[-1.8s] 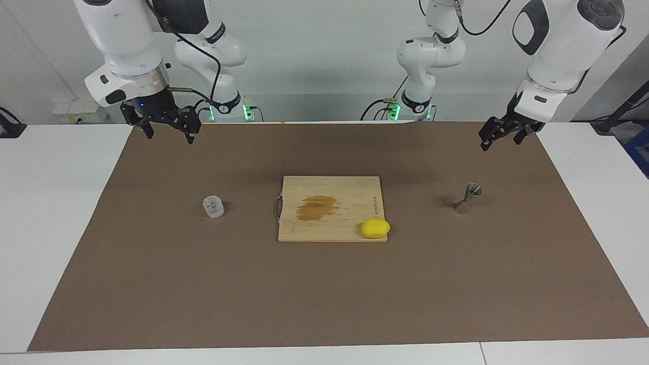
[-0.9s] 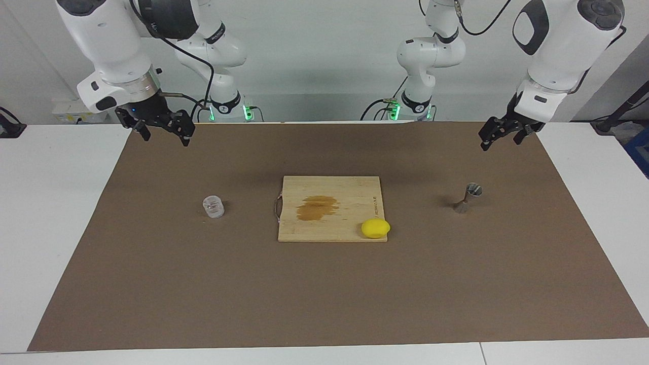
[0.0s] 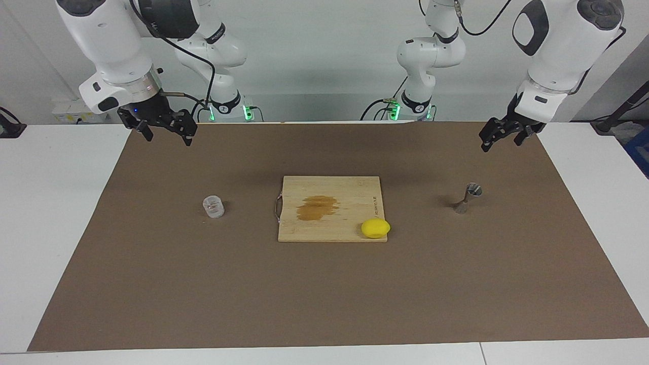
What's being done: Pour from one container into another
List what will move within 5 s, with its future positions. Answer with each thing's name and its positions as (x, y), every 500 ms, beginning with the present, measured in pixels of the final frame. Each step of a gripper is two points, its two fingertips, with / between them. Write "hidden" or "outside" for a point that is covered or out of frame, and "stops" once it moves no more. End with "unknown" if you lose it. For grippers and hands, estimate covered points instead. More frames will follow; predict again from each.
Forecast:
robot's left gripper: (486, 155)/(516, 149) (476, 171)/(505, 166) (475, 170)/(503, 165) (466, 166)/(496, 162) (476, 159)/(507, 161) (488, 156)/(518, 168) (490, 166)/(516, 183) (490, 172)/(515, 195) (478, 177)/(497, 202) (478, 175)/(494, 202) (476, 175)/(490, 201)

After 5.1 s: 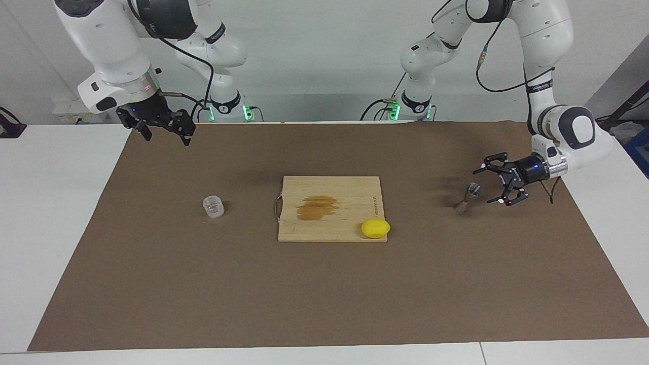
robot's left gripper: (475, 175)/(489, 201) (467, 176)/(478, 202) (467, 178)/(478, 203) (467, 174)/(477, 200) stops

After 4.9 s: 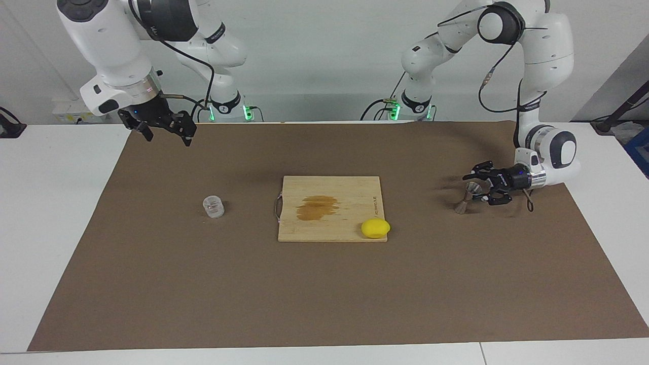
metal jigger: (467, 198) (467, 198) (467, 198) (467, 198) (467, 198) (466, 199) (461, 200) (444, 200) (420, 197) (394, 193) (371, 191)
robot's left gripper: (465, 179)/(474, 198) (466, 180)/(476, 198) (468, 182)/(478, 199) (469, 184)/(478, 199) (470, 186)/(478, 199) (469, 186)/(477, 199) (465, 186)/(472, 199) (448, 185)/(455, 199) (422, 180)/(426, 194) (394, 177)/(398, 192) (372, 177)/(376, 192)

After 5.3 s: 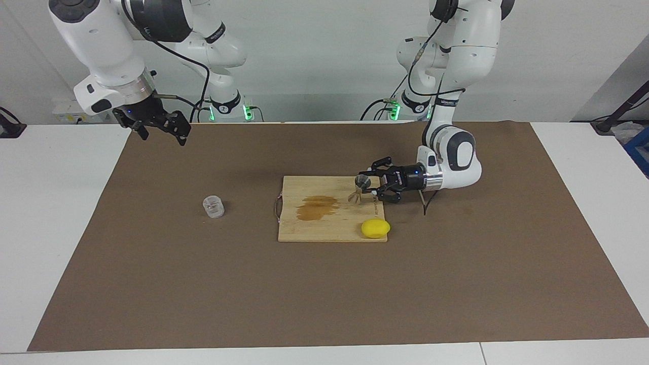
metal jigger: (359, 190) (332, 189) (322, 192) (317, 194) stops
robot's left gripper: (361, 177)/(364, 192) (333, 176)/(337, 191) (321, 178)/(325, 193) (312, 180)/(317, 193) (312, 180)/(318, 194) (317, 178)/(328, 201) (334, 176)/(345, 198) (363, 172)/(374, 192) (394, 166)/(402, 183) (436, 167)/(439, 181) (459, 167)/(457, 181)
robot's right gripper: (147, 137)/(182, 142) (147, 137)/(182, 142) (147, 137)/(182, 142) (147, 137)/(182, 142) (147, 137)/(182, 142) (147, 137)/(182, 142) (146, 136)/(181, 141) (150, 135)/(180, 147) (182, 153)/(193, 175) (195, 175)/(195, 199) (202, 191)/(198, 214)

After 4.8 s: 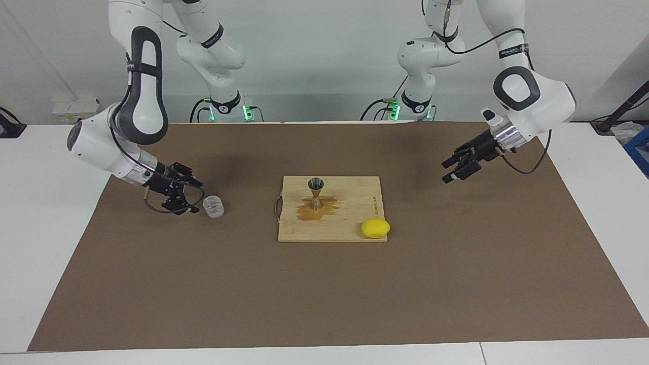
small clear glass cup: (213, 207) (213, 207) (213, 207) (213, 207) (222, 206) (244, 200) (274, 193) (295, 186) (303, 183) stops
robot's left gripper: (444, 167)/(445, 181) (469, 170)/(467, 184) (474, 172)/(473, 186) (481, 171)/(482, 187) (488, 168)/(491, 186) (484, 154)/(492, 175) (477, 145)/(492, 168) (469, 137)/(493, 161) (462, 130)/(492, 150) (469, 129)/(501, 147) (467, 128)/(499, 145)
robot's right gripper: (201, 187)/(198, 210) (204, 195)/(199, 218) (214, 198)/(210, 221) (221, 202)/(217, 221) (224, 206)/(221, 219) (252, 198)/(251, 211) (279, 193)/(279, 206) (295, 188)/(297, 201) (301, 183)/(305, 195) (297, 182)/(303, 194) (294, 183)/(301, 194)

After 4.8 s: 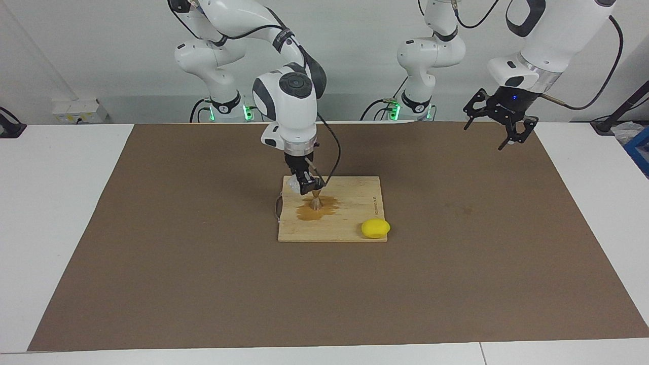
small clear glass cup: (300, 182) (300, 182) (300, 182) (302, 183) (299, 183) (262, 194) (231, 204) (219, 208) (211, 209) stops
robot's left gripper: (468, 129)/(500, 146) (476, 130)/(510, 143) (476, 132)/(511, 140) (481, 133)/(516, 139) (483, 136)/(518, 140) (483, 147)/(518, 151) (484, 154)/(519, 158) (484, 156)/(519, 158) (480, 157)/(514, 157) stops
robot's right gripper: (296, 182)/(303, 194) (295, 182)/(303, 193) (295, 182)/(302, 193) (299, 181)/(304, 193) (298, 182)/(302, 195) (267, 194)/(268, 207) (237, 202)/(237, 215) (226, 206)/(227, 218) (212, 204)/(210, 224) (191, 195)/(193, 216) (192, 191)/(211, 206)

